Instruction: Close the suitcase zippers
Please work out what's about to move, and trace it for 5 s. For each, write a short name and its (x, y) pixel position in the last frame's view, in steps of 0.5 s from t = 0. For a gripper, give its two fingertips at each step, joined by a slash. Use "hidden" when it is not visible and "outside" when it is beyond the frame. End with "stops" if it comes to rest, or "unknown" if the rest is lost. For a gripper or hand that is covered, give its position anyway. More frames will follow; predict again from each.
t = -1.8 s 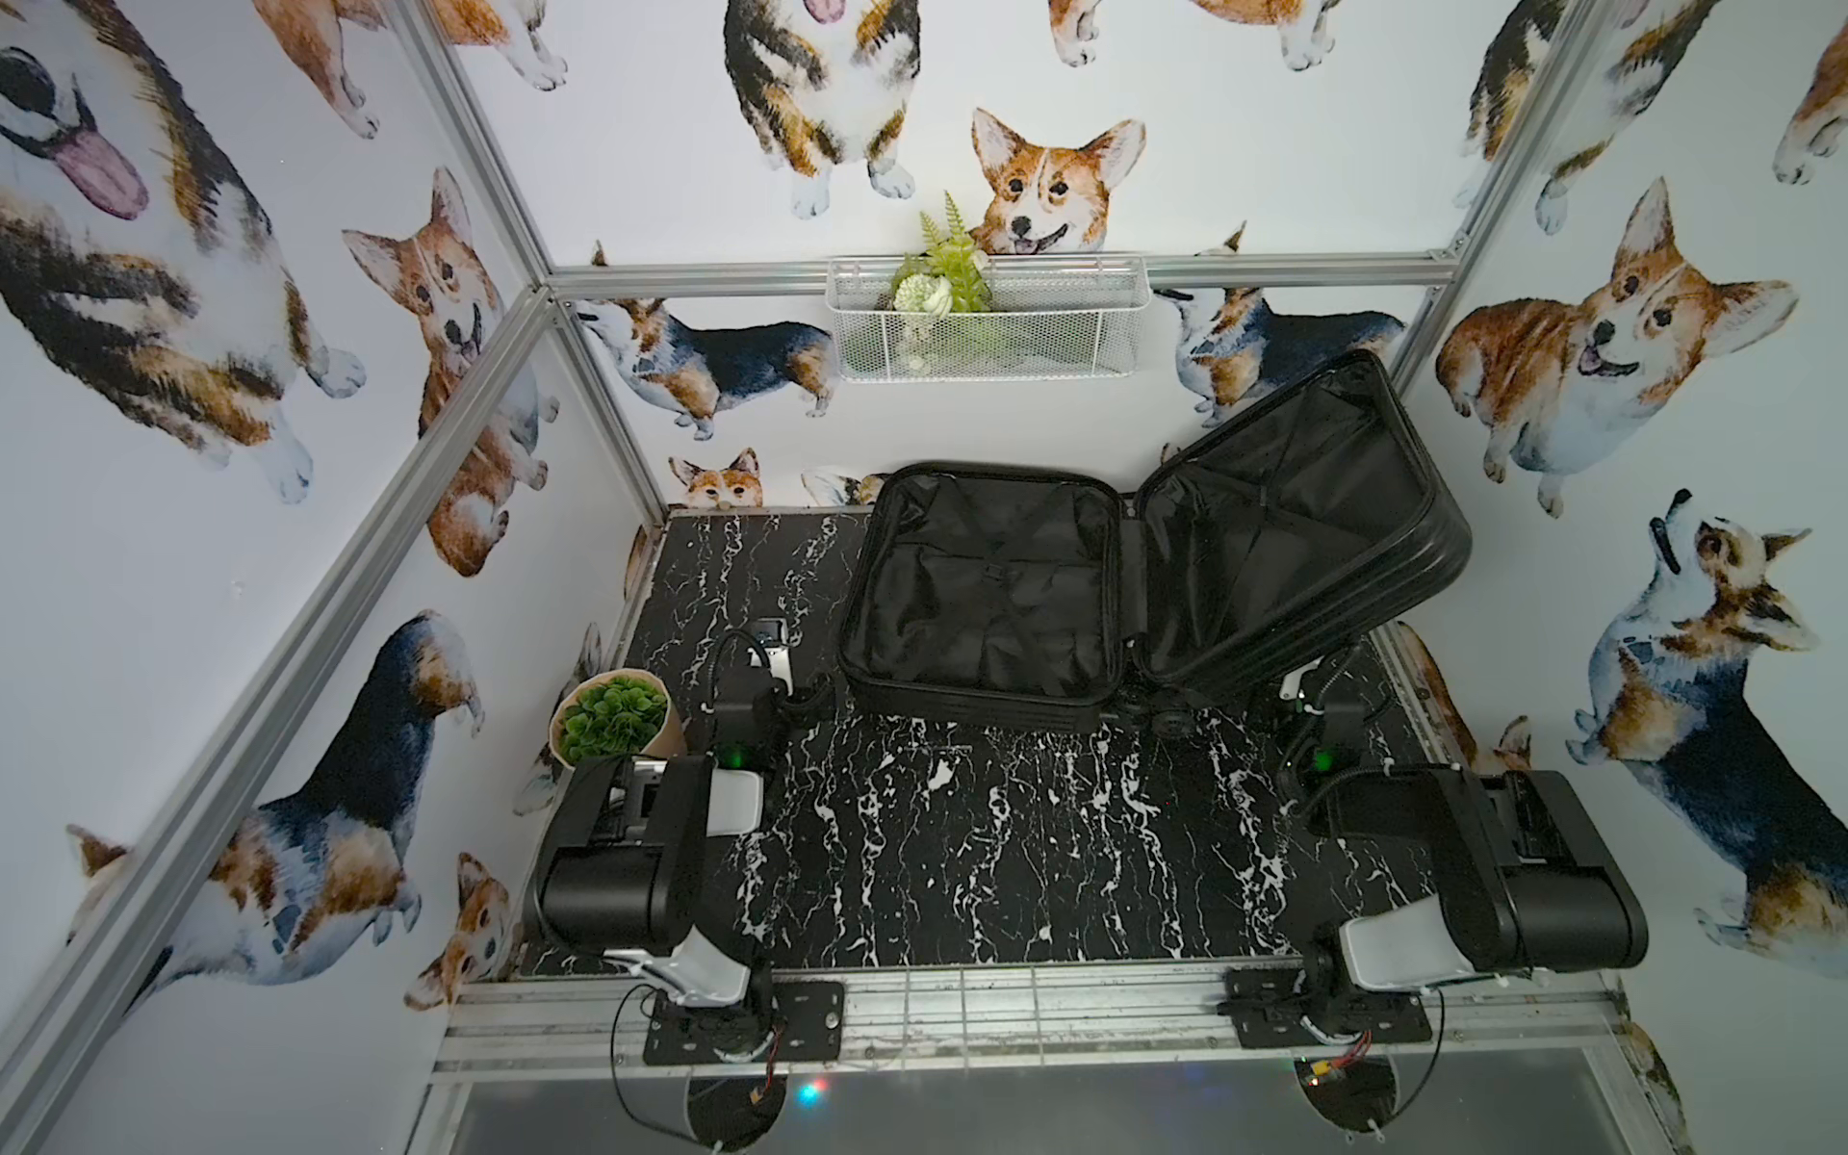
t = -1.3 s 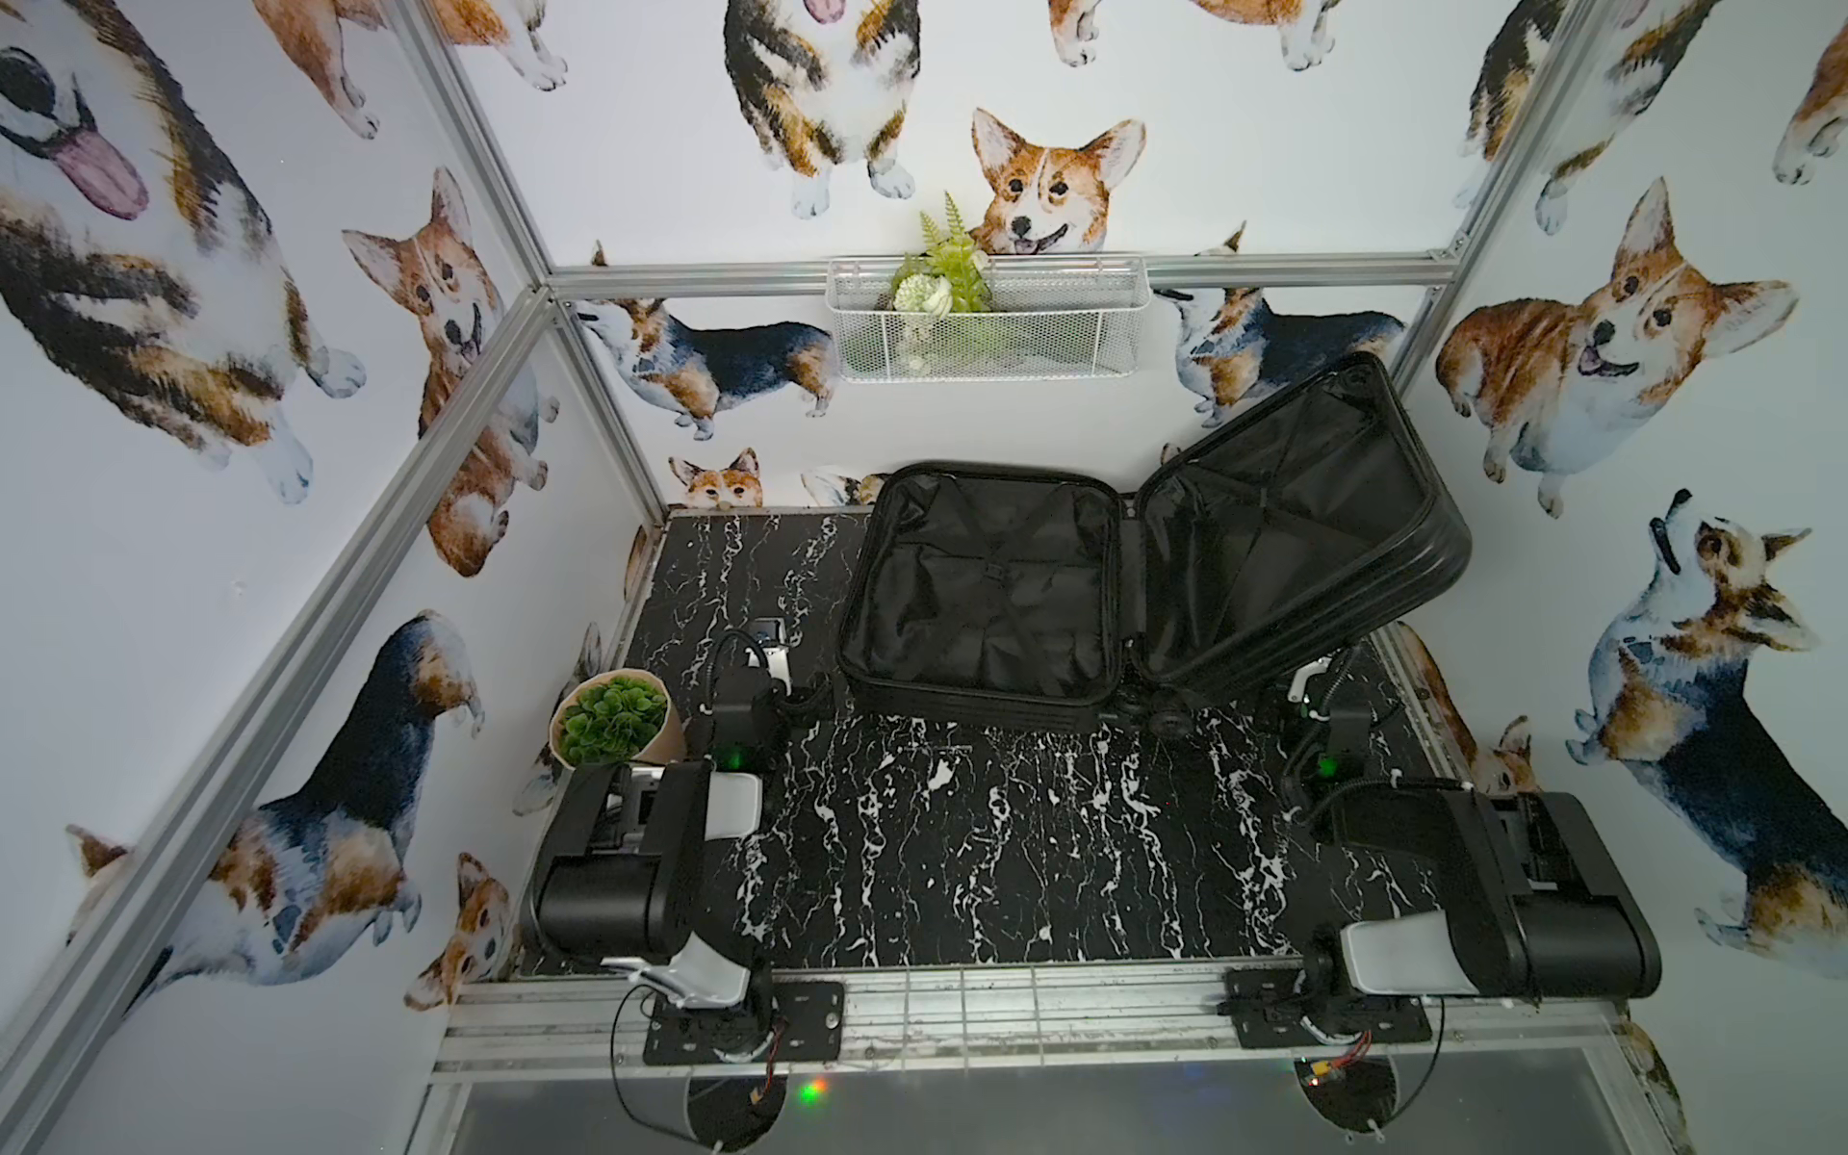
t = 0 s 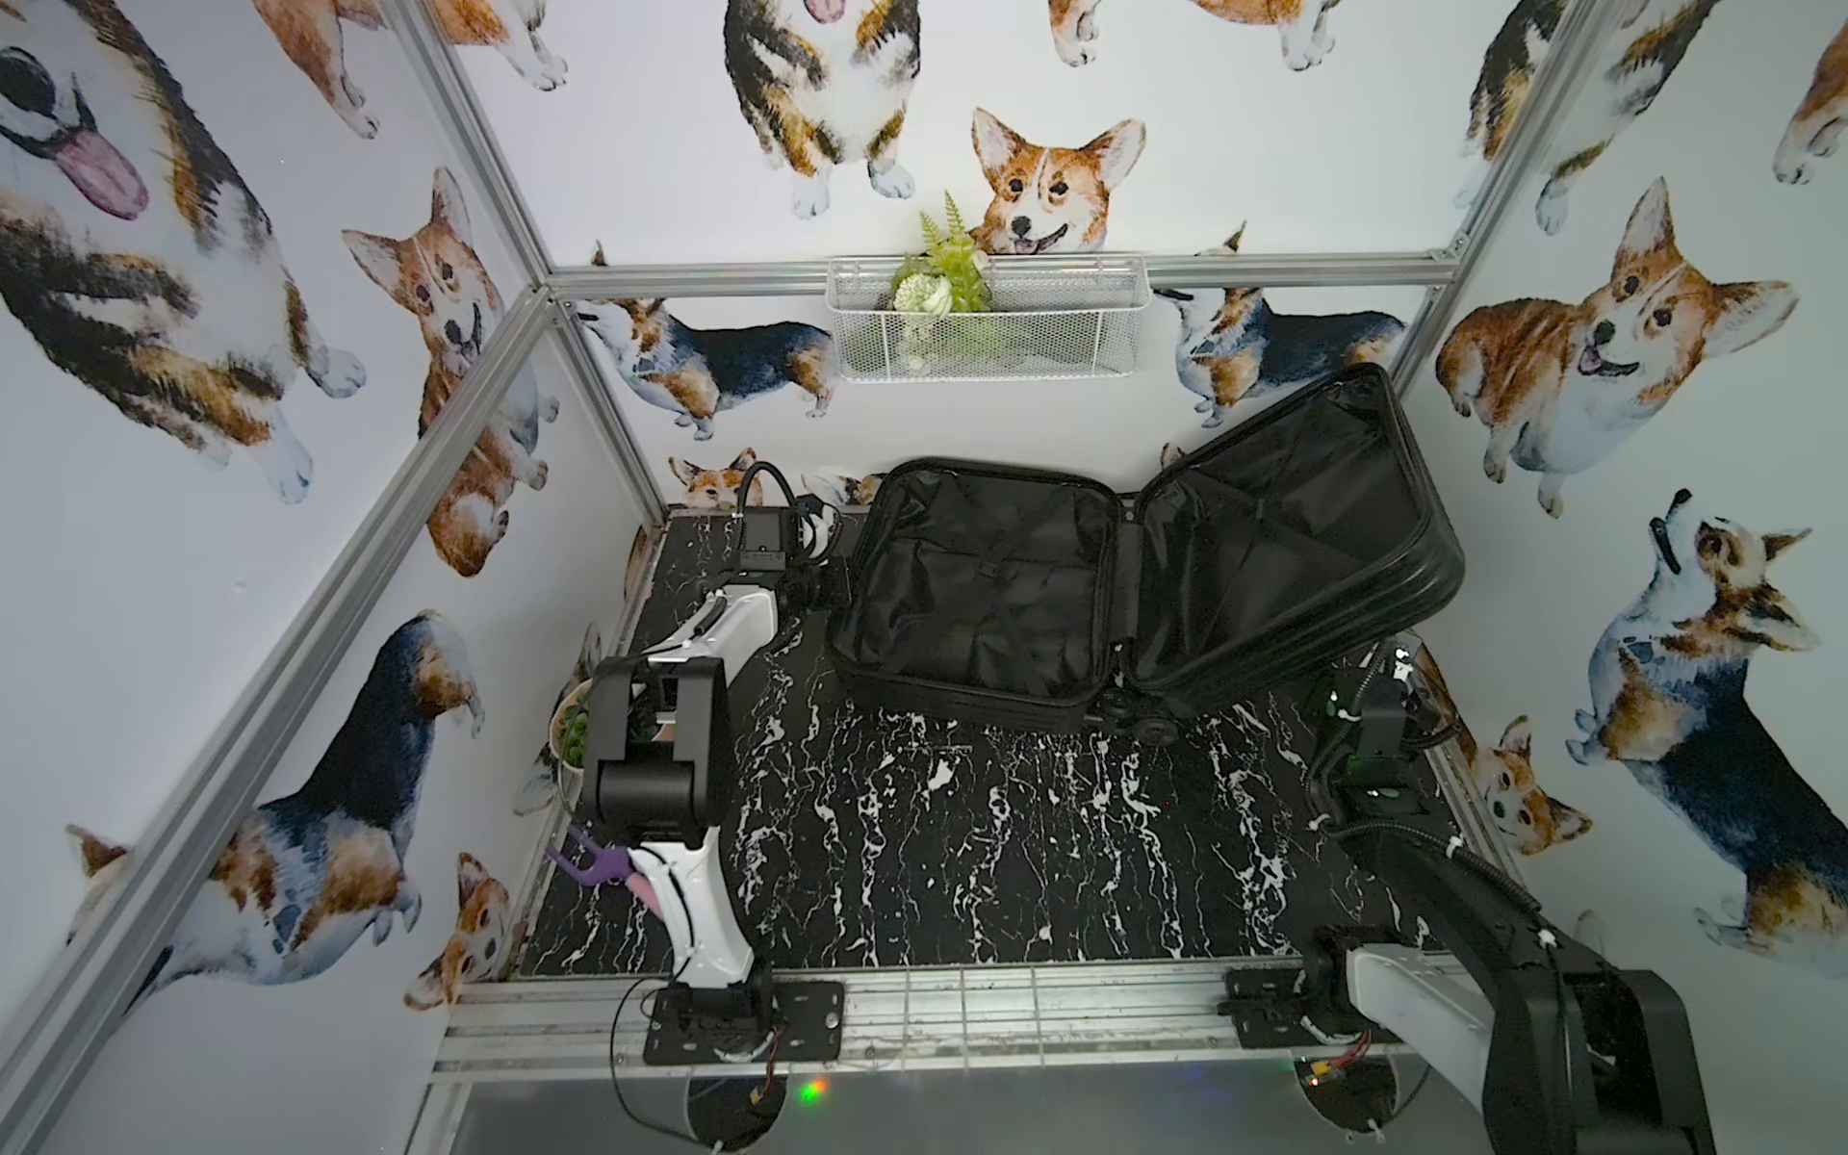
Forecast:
black hard-shell suitcase: (1141, 563) (1108, 567) (1069, 565) (1025, 565) (978, 572) (963, 576) (979, 583) (988, 586) (993, 581) (992, 592) (986, 608)
left gripper: (849, 572)/(846, 592) (829, 548)/(826, 568) (807, 517)/(804, 537) (787, 485)/(784, 507) (767, 472)/(764, 497) (770, 470)/(767, 495) (797, 472)/(792, 498) (847, 477)/(839, 503) (992, 521)/(979, 543) (1120, 582)/(1107, 601) (1178, 621)/(1166, 637)
right gripper: (1308, 687)/(1302, 713) (1308, 687)/(1302, 713) (1320, 685)/(1314, 712) (1343, 679)/(1335, 709) (1340, 625)/(1331, 655) (1296, 606)/(1292, 629) (1274, 625)/(1276, 646) (1254, 639)/(1255, 660) (1204, 644)/(1204, 664) (1170, 645)/(1170, 666) (1169, 643)/(1169, 665)

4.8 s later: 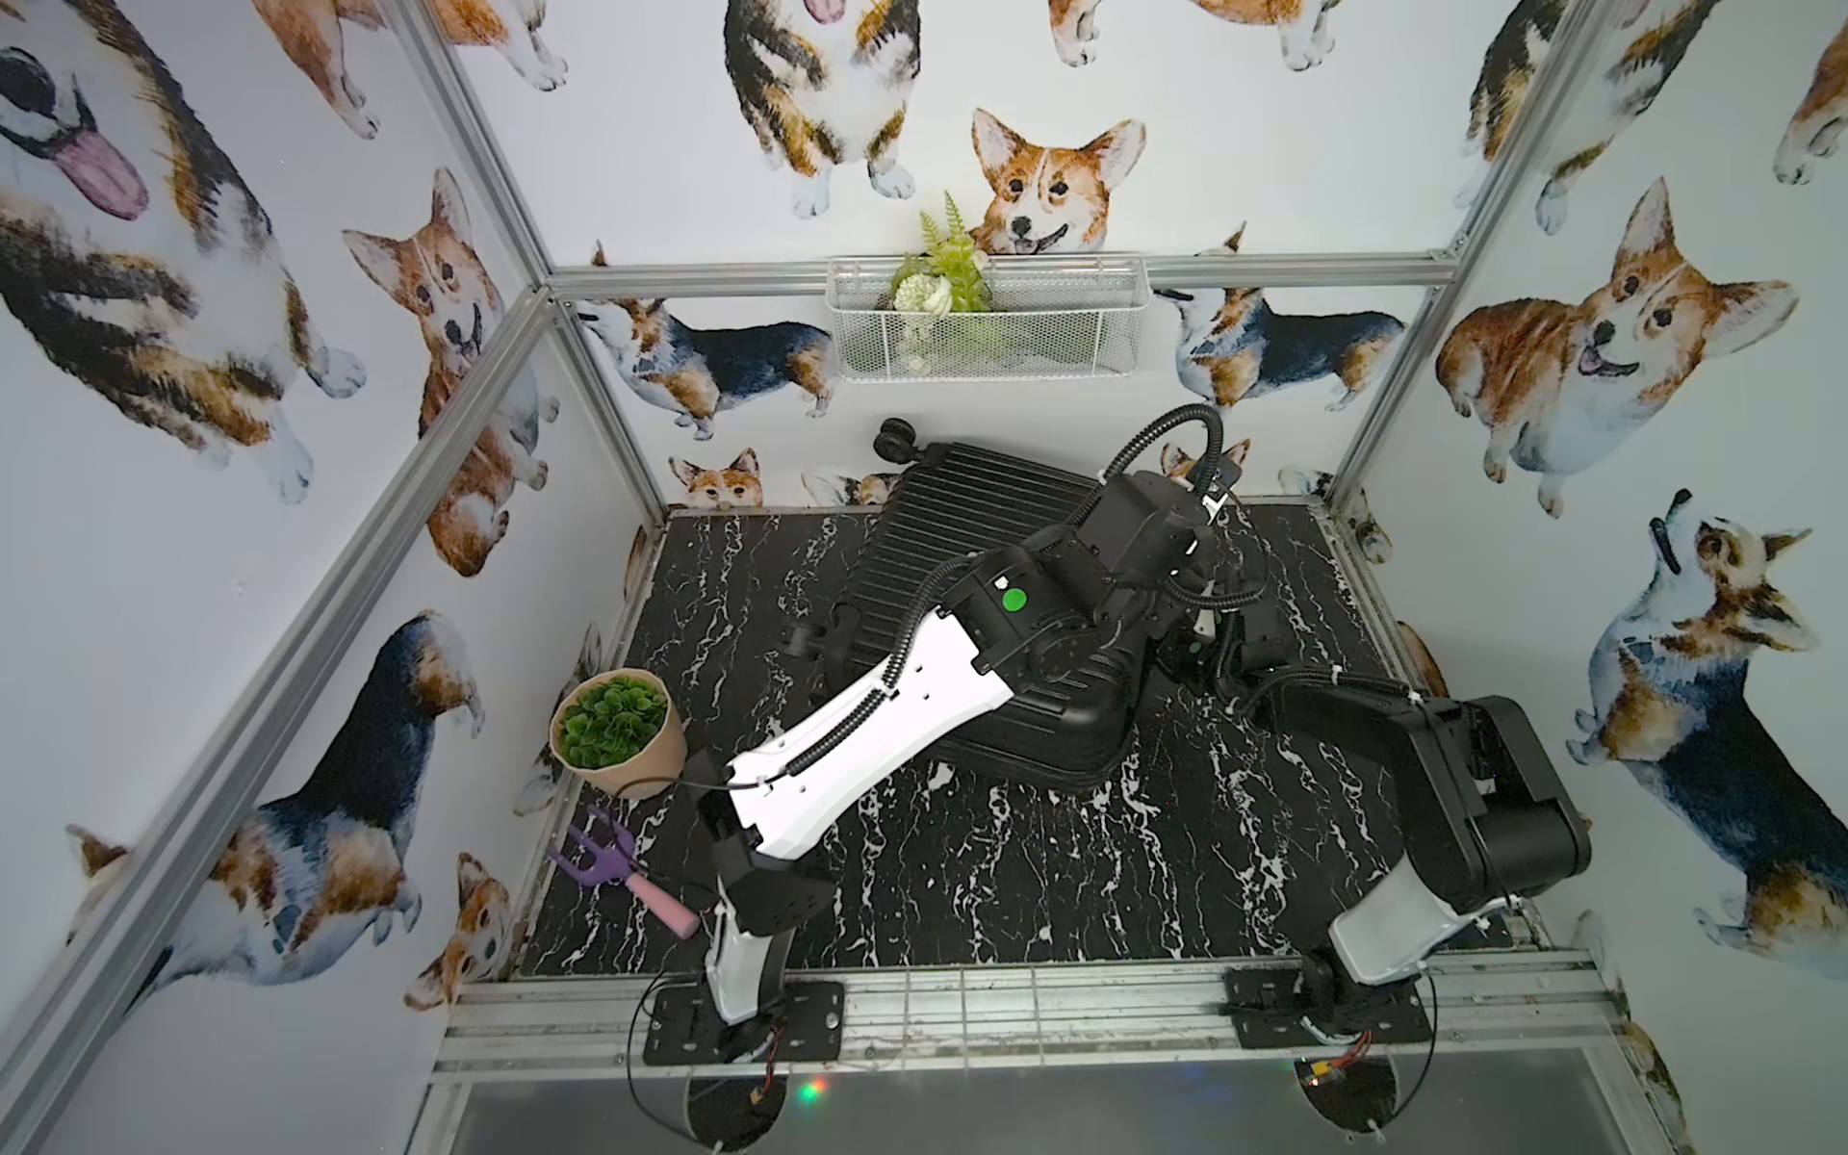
black hard-shell suitcase: (988, 606) (985, 609) (985, 609) (1024, 603) (1063, 598) (1023, 600) (984, 602) (944, 603) (939, 602) stops
left gripper: (1169, 615)/(1158, 632) (1190, 629)/(1178, 644) (1164, 635)/(1152, 650) (1148, 661)/(1135, 671) (1132, 687)/(1117, 693) (1065, 698)/(1050, 700) (997, 708)/(983, 706) (930, 719)/(915, 713) (900, 698)/(886, 690) (870, 677)/(858, 667) (833, 648)/(824, 635)
right gripper: (1158, 647)/(1158, 667) (1187, 638)/(1187, 661) (1233, 638)/(1230, 664) (1262, 644)/(1257, 671) (1291, 650)/(1285, 679) (1227, 656)/(1224, 683) (1164, 663)/(1164, 688) (1100, 670)/(1103, 693) (1122, 659)/(1125, 684) (1145, 648)/(1147, 675) (1165, 653)/(1168, 681)

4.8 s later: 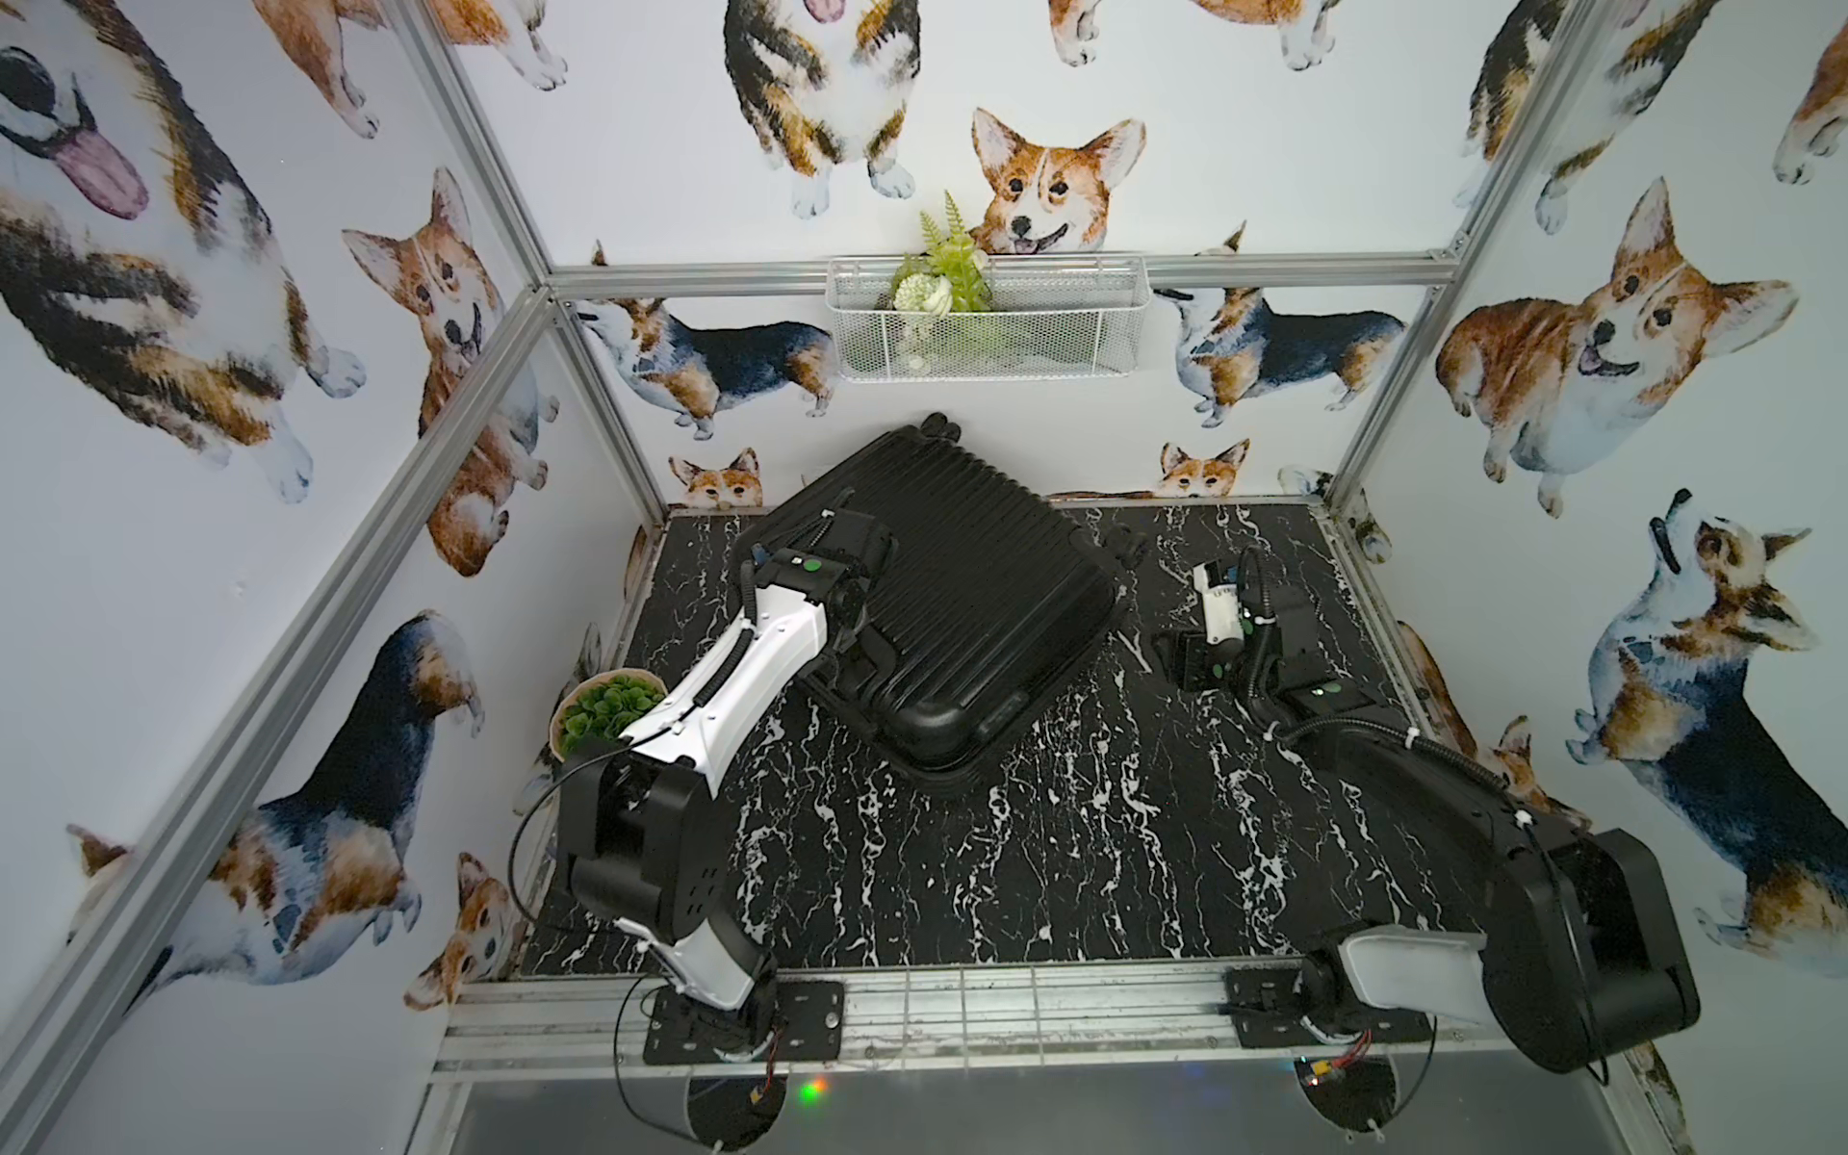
left gripper: (852, 664)/(840, 653) (806, 624)/(800, 609) (817, 560)/(817, 577) (819, 543)/(817, 560) (820, 526)/(817, 543) (820, 526)/(817, 543) (820, 526)/(817, 543) (878, 502)/(869, 534) (967, 702)/(947, 699) (1029, 701)/(1009, 704) (1035, 695)/(1015, 698)
right gripper: (1158, 641)/(1161, 670) (1175, 670)/(1178, 699) (1146, 702)/(1155, 728) (1122, 697)/(1126, 722) (1097, 693)/(1097, 716) (1093, 685)/(1093, 708) (1089, 681)/(1089, 705) (1094, 687)/(1094, 710) stops

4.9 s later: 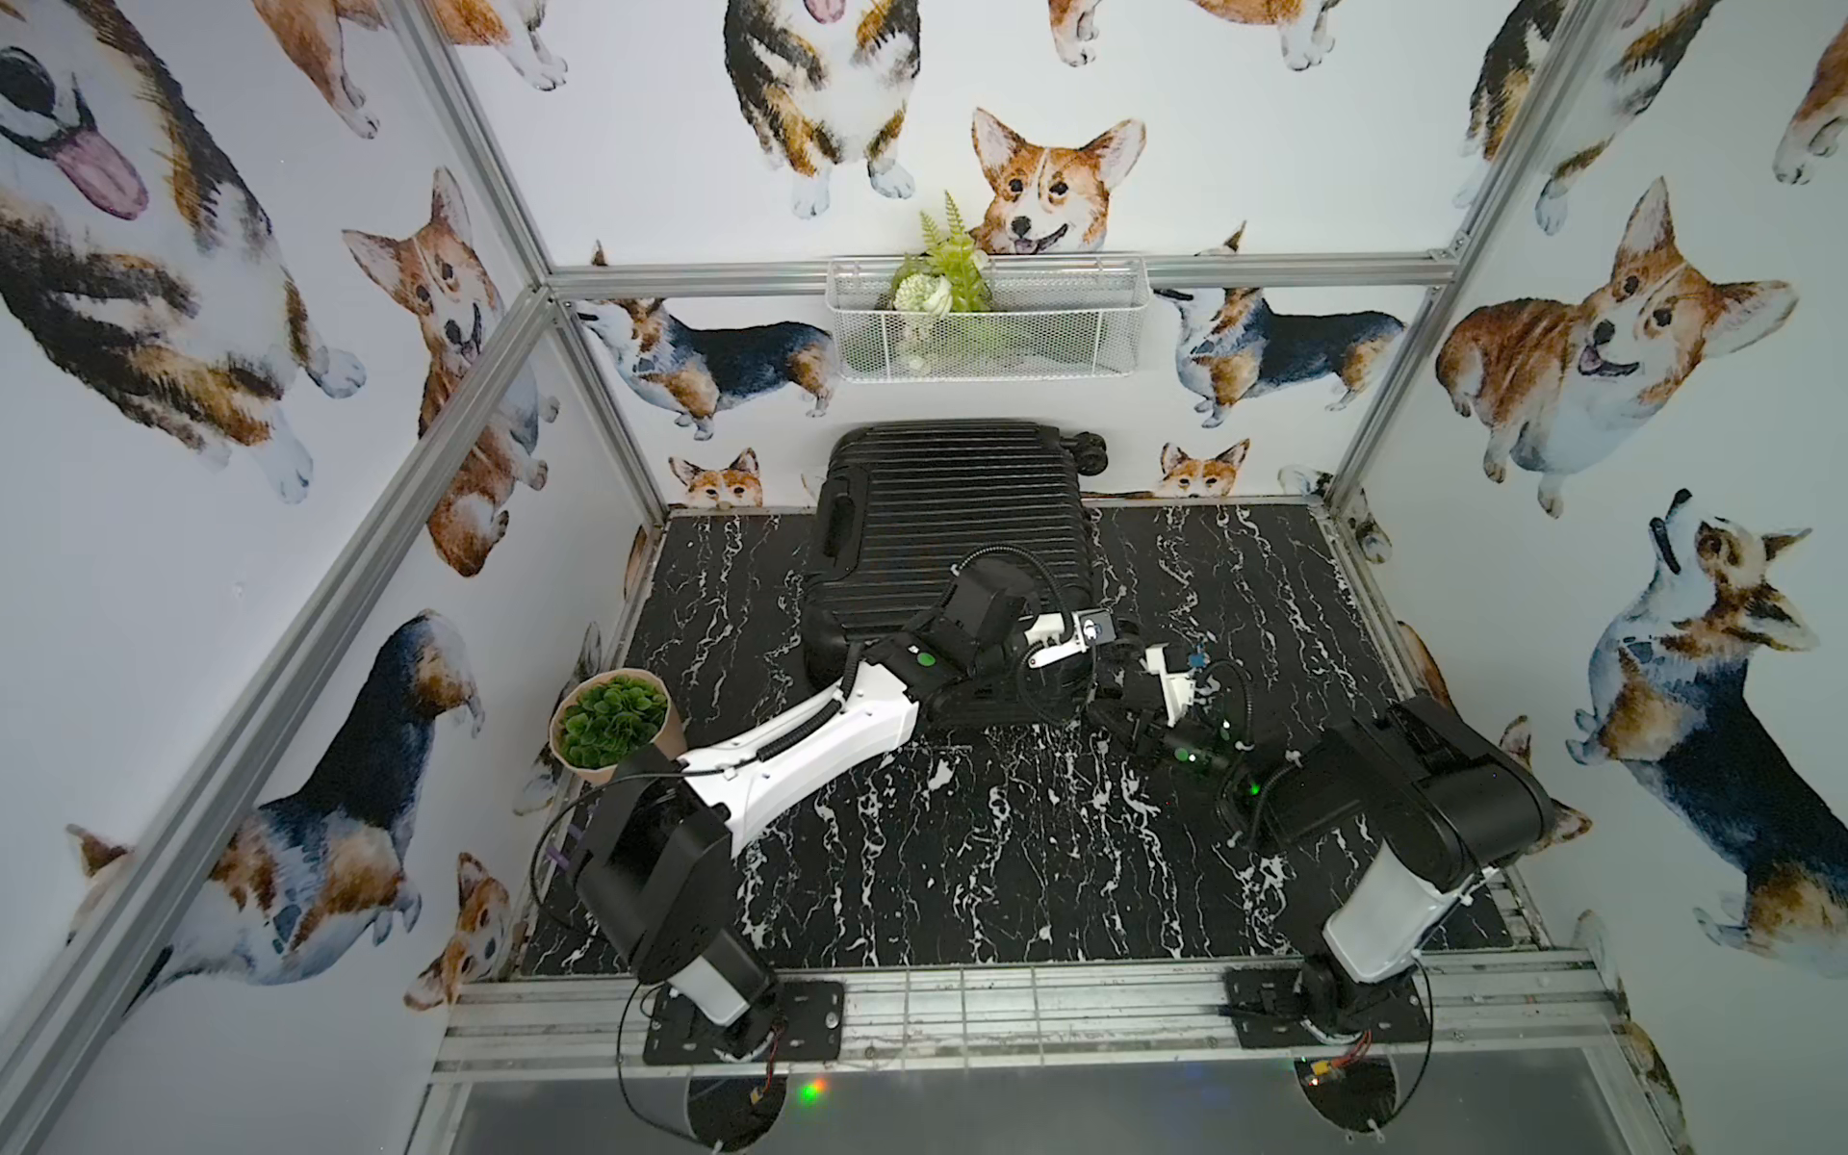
left gripper: (1034, 696)/(1013, 699) (1039, 690)/(1019, 693) (1026, 645)/(1006, 659) (917, 553)/(909, 578) (835, 520)/(832, 543) (833, 525)/(832, 545) stops

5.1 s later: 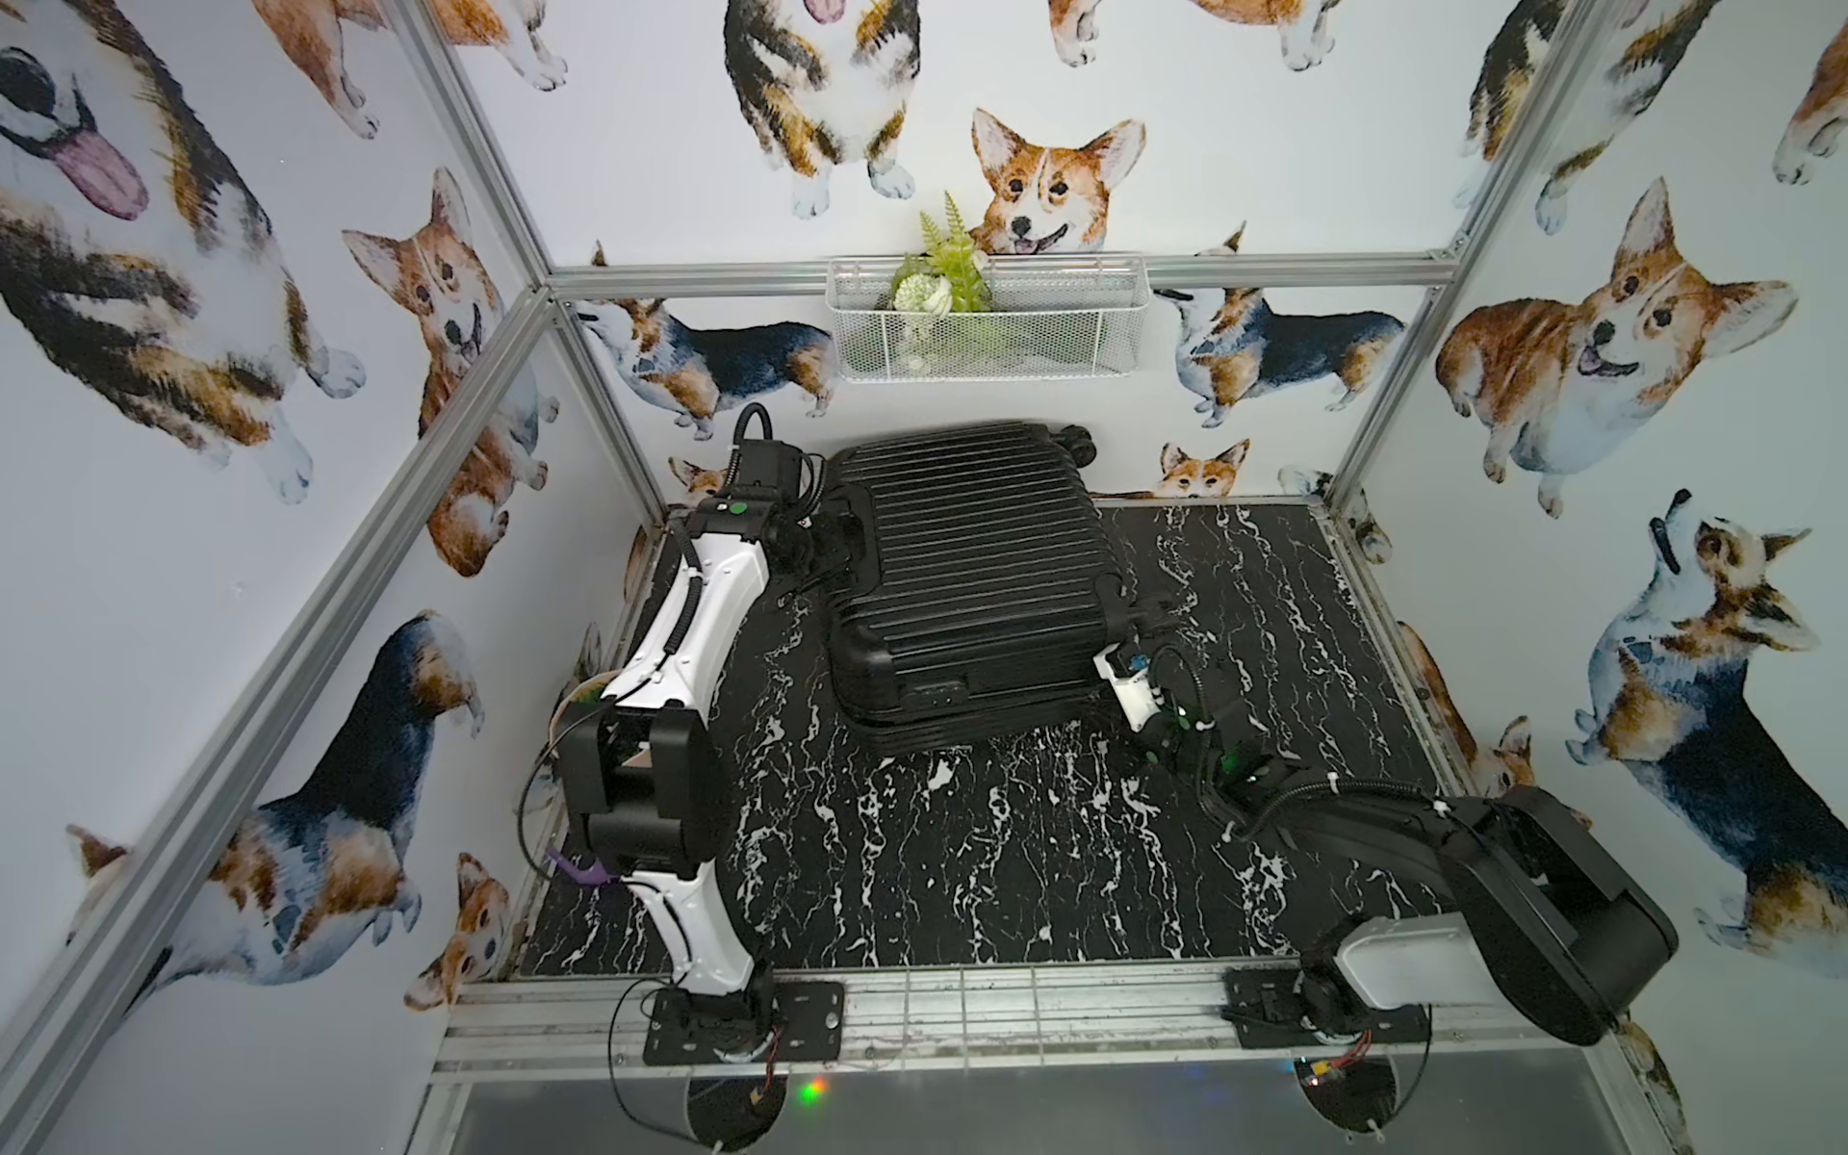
black hard-shell suitcase: (976, 583) (994, 587) (1005, 580) (1002, 580) (1039, 575) (1052, 570) (1054, 572) (1054, 573) (1054, 579) (1041, 591) (1032, 595)
left gripper: (837, 540)/(837, 557) (868, 562)/(868, 579) (901, 583)/(898, 601) (915, 598)/(910, 615) (927, 586)/(921, 603) (924, 609)/(916, 614) (915, 618)/(906, 614) (935, 639)/(926, 634) (974, 671)/(965, 666) (976, 687)/(967, 681) (977, 687)/(969, 681)
right gripper: (1094, 702)/(1089, 710) (1050, 721)/(1045, 730) (988, 736)/(982, 745) (967, 748)/(962, 757) (1048, 731)/(1042, 739) (1092, 719)/(1086, 728) (1101, 719)/(1095, 728) (1109, 720)/(1103, 729) (1132, 729)/(1126, 738) (1137, 743)/(1131, 752) (1128, 752)/(1122, 761)

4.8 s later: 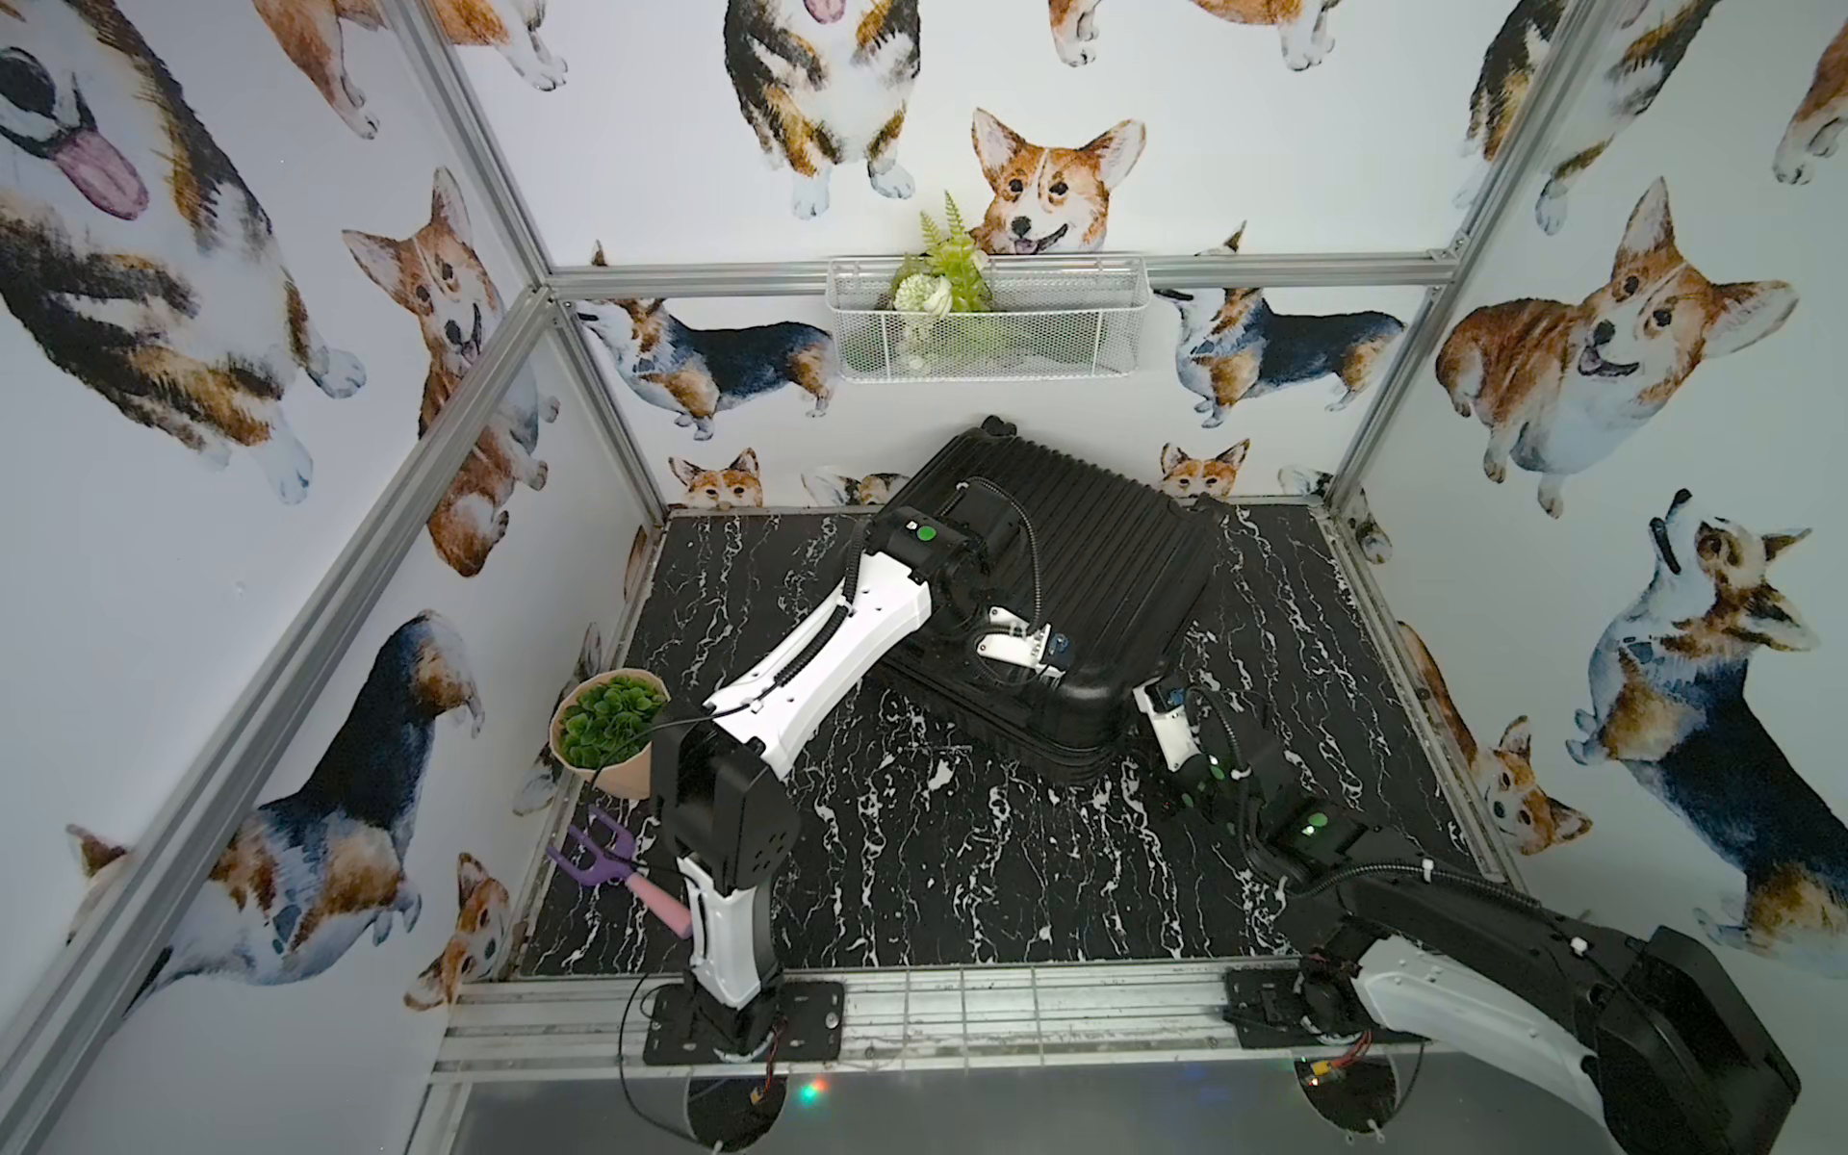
left gripper: (970, 687)/(962, 681) (992, 686)/(983, 680) (1021, 686)/(1012, 681) (1067, 688)/(1058, 686) (1101, 676)/(1090, 680) (1123, 661)/(1112, 667) (1139, 644)/(1128, 651) (1155, 627)/(1144, 635) (1153, 618)/(1141, 629) (1126, 632)/(1113, 640) (1083, 661)/(1068, 662)
right gripper: (1135, 751)/(1129, 759) (1115, 754)/(1109, 763) (1098, 753)/(1092, 762) (1089, 740)/(1083, 748) (1078, 729)/(1072, 738) (1066, 725)/(1060, 733) (1029, 744)/(1024, 752) (993, 762)/(988, 771) (993, 764)/(988, 773) (1023, 761)/(1017, 770) (1073, 753)/(1066, 763)

